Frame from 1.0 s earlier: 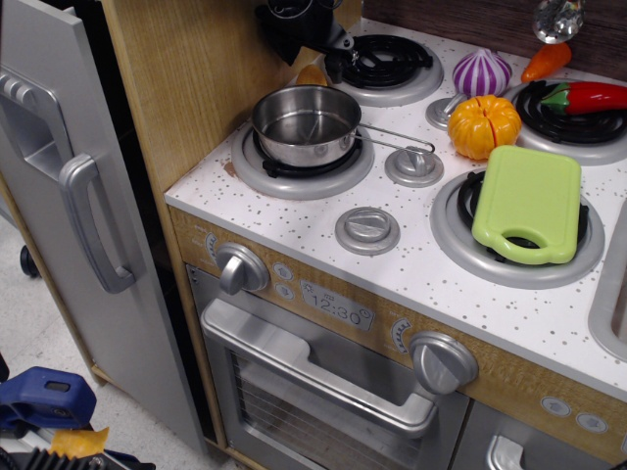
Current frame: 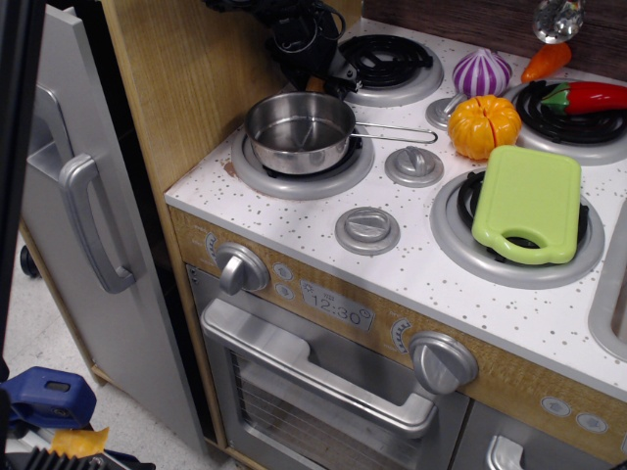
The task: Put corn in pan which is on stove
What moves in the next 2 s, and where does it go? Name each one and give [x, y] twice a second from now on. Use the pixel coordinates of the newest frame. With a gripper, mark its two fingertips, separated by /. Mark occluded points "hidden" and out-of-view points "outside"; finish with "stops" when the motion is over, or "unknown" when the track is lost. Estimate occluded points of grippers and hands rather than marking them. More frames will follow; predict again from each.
yellow toy corn: [313, 85] [312, 76] [316, 34] [312, 52] [305, 91]
black robot gripper: [297, 89]/[333, 99] [296, 79]/[331, 90] [299, 35]/[336, 53] [291, 55]/[333, 72] [283, 94]/[327, 109]

